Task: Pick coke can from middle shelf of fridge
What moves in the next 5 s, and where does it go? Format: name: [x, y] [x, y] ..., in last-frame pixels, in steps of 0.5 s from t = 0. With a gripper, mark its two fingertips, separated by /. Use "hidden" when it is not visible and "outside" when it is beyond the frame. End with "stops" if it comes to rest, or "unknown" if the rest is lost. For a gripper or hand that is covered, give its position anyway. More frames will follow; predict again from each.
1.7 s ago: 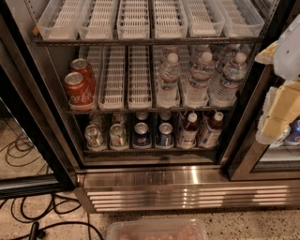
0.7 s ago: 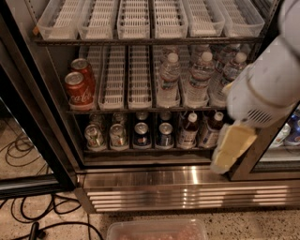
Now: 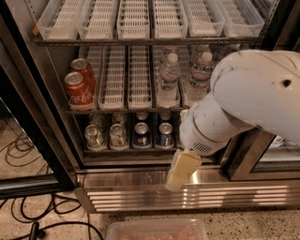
robot gripper with yellow fingers: [171, 188]/[181, 113] [157, 191]/[172, 116] [144, 194]/[163, 120] [126, 184]/[156, 118] [115, 170]/[151, 108] [112, 168]/[150, 108] [97, 161]/[139, 105] [77, 150]/[124, 98] [61, 134]/[116, 90] [61, 133]/[115, 90] [59, 129]/[113, 89]

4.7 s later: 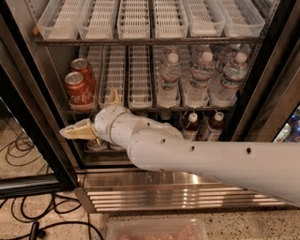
robot gripper with yellow fingers: [60, 132]/[115, 90] [58, 128]/[112, 89] [55, 124]/[108, 88] [55, 119]/[105, 87] [58, 114]/[103, 87] [62, 109]/[101, 87] [62, 99]/[96, 83] [64, 98]/[97, 82] [65, 96]/[96, 82] [66, 95]/[94, 82] [66, 95]/[93, 82]

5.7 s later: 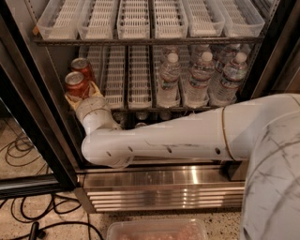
red coke can: [79, 90] [78, 87] [77, 85] [75, 78] [84, 71] [93, 66] [95, 67] [90, 73] [85, 81] [82, 86] [89, 93]
red coke can: [84, 76] [84, 76] [84, 76] [83, 76] [81, 82] [78, 88] stops
robot gripper with yellow fingers: [66, 95]/[92, 83] [64, 93]/[91, 80] [63, 90]/[90, 77] [61, 85]/[88, 70] [70, 77]/[96, 62] [79, 72]/[104, 57] [79, 71]/[105, 56] [75, 77]/[101, 61] [69, 86]/[96, 68] [66, 91]/[93, 73] [72, 97]/[101, 80]

